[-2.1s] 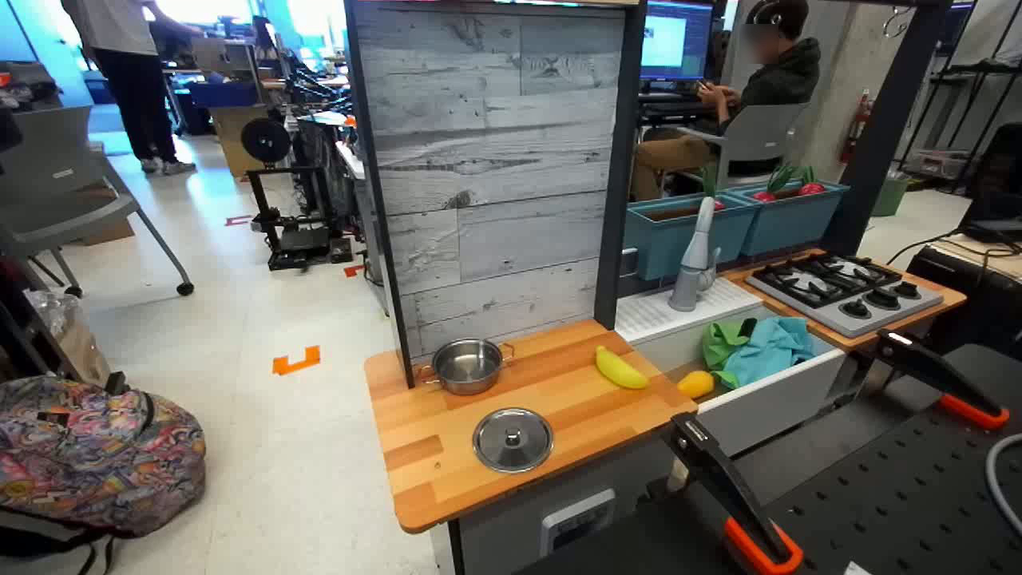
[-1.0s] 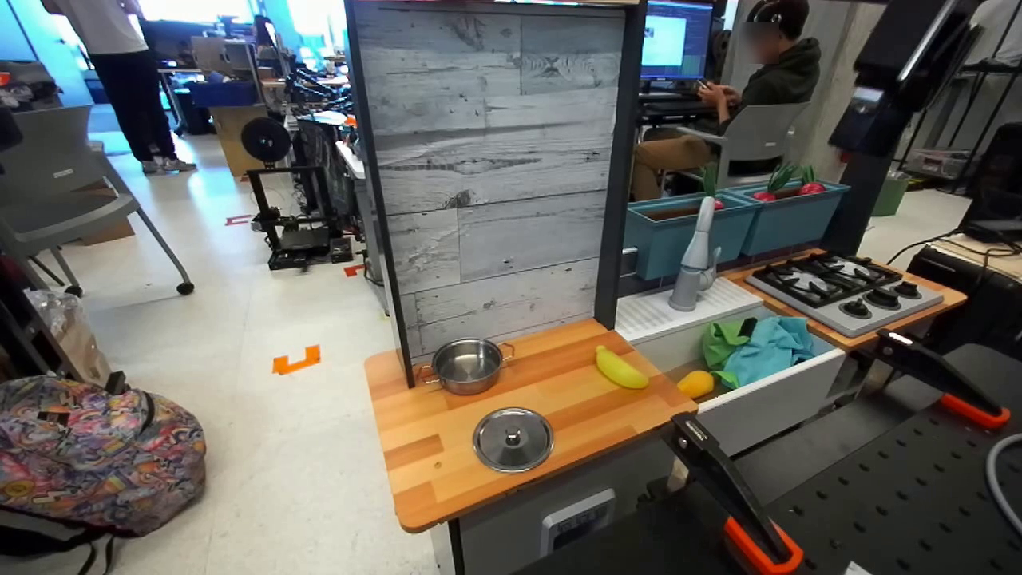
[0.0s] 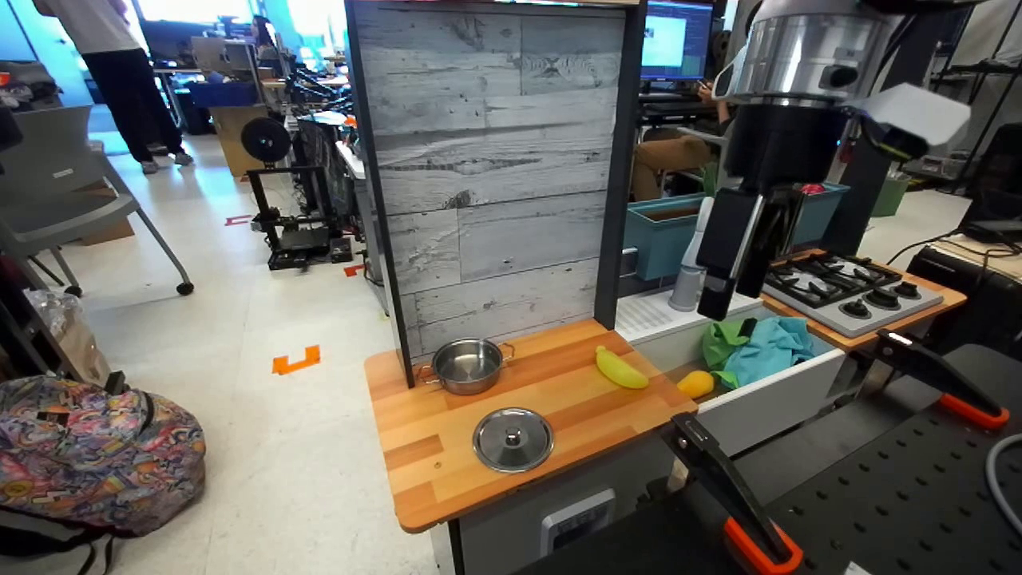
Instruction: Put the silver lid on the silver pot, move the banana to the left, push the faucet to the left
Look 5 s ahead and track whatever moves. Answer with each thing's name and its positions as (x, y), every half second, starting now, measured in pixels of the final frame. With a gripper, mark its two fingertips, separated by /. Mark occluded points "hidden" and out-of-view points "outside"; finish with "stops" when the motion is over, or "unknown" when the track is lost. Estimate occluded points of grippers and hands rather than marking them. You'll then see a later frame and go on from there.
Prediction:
silver lid: (513, 439) (513, 439) (513, 439) (513, 439) (513, 439) (504, 441) (503, 413) (503, 384) (503, 355) (497, 331) (484, 343)
gripper: (747, 295)/(714, 316) (720, 315)/(679, 335) (629, 345)/(576, 366) (579, 392)/(525, 418) (534, 415)/(480, 443) (507, 427)/(483, 440) (503, 424)/(492, 429) (503, 394)/(491, 399) (504, 341)/(493, 345) (499, 319)/(488, 322) (486, 333)/(475, 336)

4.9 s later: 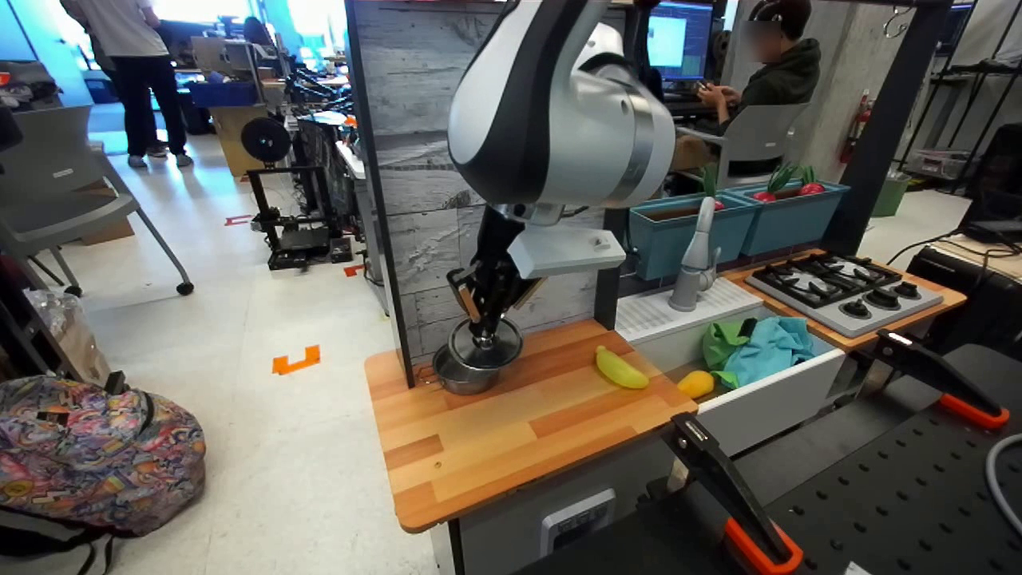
gripper: (488, 330)/(477, 333) (480, 342)/(469, 345) (476, 350)/(465, 352) (481, 351)/(454, 357) (486, 341)/(434, 354) (493, 343)/(439, 359) (571, 358)/(520, 378) (626, 335)/(580, 351) (631, 339)/(587, 353) (617, 358)/(585, 368) (606, 365)/(593, 368)

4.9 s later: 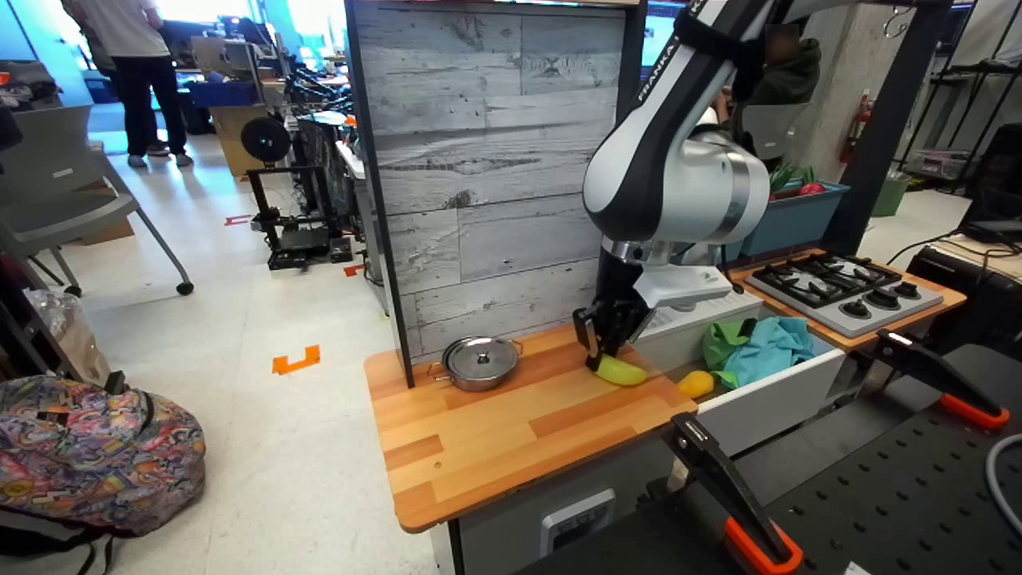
yellow banana: (618, 371) (608, 381) (579, 393) (540, 406) (521, 416) (520, 424) stops
gripper: (606, 365)/(593, 369) (598, 373)/(587, 377) (561, 386)/(549, 393) (515, 397)/(502, 405) (505, 416)/(493, 425) (513, 419)/(482, 443) (525, 396)/(476, 432) (585, 332)/(528, 354) (689, 290)/(630, 290) (742, 253)/(686, 245) (742, 224)/(689, 212)

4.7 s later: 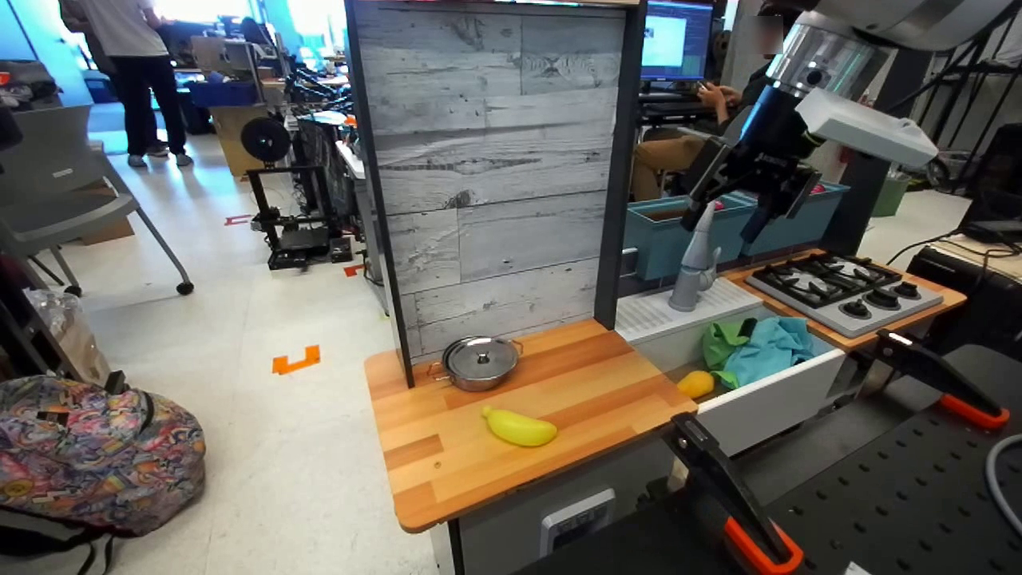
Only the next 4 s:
gripper: (743, 241)/(688, 231) (746, 225)/(694, 213) (748, 243)/(697, 229) (727, 247)/(680, 230) (703, 250)/(684, 243) (696, 247)/(680, 242) (673, 237)/(658, 231) (644, 225)/(631, 219) (674, 245)/(634, 229)

